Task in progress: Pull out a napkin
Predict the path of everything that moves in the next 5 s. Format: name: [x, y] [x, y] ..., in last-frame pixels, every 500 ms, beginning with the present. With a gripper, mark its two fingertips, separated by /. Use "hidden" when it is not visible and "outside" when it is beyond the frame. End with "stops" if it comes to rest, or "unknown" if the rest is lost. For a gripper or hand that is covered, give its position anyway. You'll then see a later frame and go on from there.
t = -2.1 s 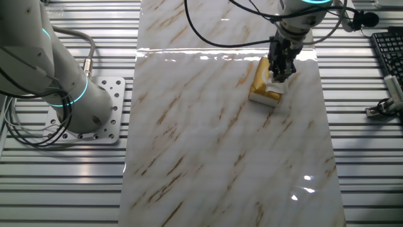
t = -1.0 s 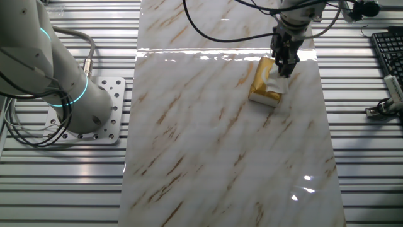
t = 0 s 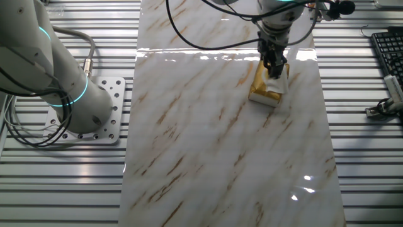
gripper: [264, 62]/[271, 77] [261, 65]/[268, 80] [264, 62]/[271, 78] [266, 60]/[273, 76] [263, 61]/[269, 76] [267, 62]/[273, 77] [276, 61]/[283, 77] [278, 62]/[285, 79] [278, 68]/[287, 84] [272, 79]/[282, 95] [280, 72]/[291, 88]

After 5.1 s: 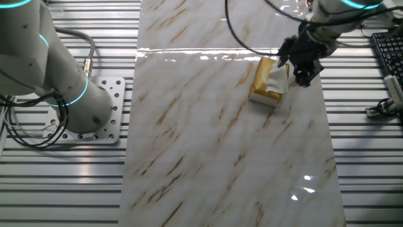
gripper: [281, 68]/[293, 84] [281, 66]/[291, 83] [282, 66]/[291, 83] [281, 66]/[291, 83] [280, 67]/[291, 83] [280, 66]/[291, 83] [282, 66]/[292, 82] [283, 64]/[294, 80] [293, 57]/[303, 73] [286, 59]/[297, 74] [285, 57]/[295, 71]

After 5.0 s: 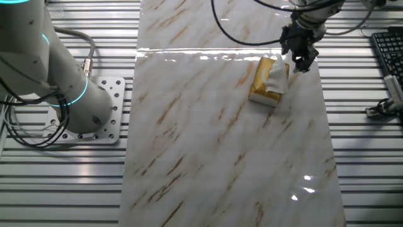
gripper: [285, 57]/[295, 71] [285, 60]/[293, 70] [286, 57]/[292, 67] [282, 58]/[289, 67] [281, 58]/[287, 68] [280, 62]/[284, 67] [281, 61]/[284, 66] [282, 63]/[284, 66] [285, 63]/[285, 63] [282, 59]/[287, 66] [276, 55]/[291, 74]

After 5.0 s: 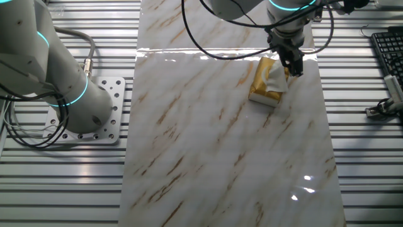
white paper napkin: [276, 78] [276, 78] [276, 78] [276, 78] [277, 78] [277, 77] [279, 75] [284, 70] [288, 61] [313, 34] [315, 35]
gripper: [275, 54]/[291, 74] [276, 56]/[290, 75] [276, 55]/[289, 76] [277, 58]/[287, 74] [280, 63]/[284, 70] [282, 66]/[282, 66] [286, 64]/[286, 64] [299, 50]/[299, 50] [317, 27]/[317, 27] [329, 14]/[329, 14] [331, 16]/[331, 16]

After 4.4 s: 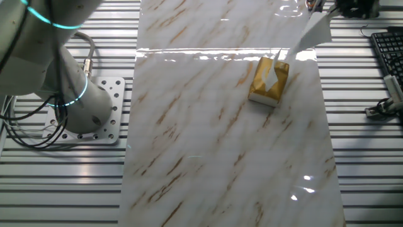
white paper napkin: [313, 34] [315, 35] [318, 37] [321, 43] [316, 62] [313, 75] [312, 77] [310, 80] [309, 83] [307, 85] [306, 88]
gripper: [329, 15]/[329, 15] [331, 15]/[331, 15] [332, 20]/[332, 20] [335, 29]/[335, 29] [334, 48]/[334, 48] [337, 71]/[337, 71] [335, 92]/[335, 92] [332, 111]/[332, 111] [328, 126]/[328, 126] [325, 135]/[325, 135] [324, 139]/[324, 139]

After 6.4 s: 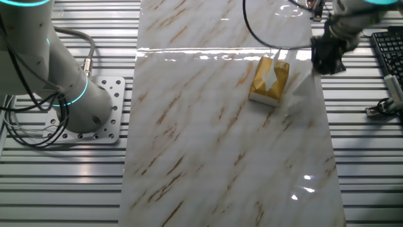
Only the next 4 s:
white paper napkin: [302, 95] [300, 81] [300, 78] [300, 78] [299, 79] stops
gripper: [313, 70]/[313, 70] [312, 60]/[312, 60] [311, 60]/[311, 60] [311, 60]/[311, 60] [311, 60]/[311, 60] [311, 60]/[311, 60] [309, 57]/[312, 61] [304, 48]/[319, 68] [302, 44]/[322, 69]

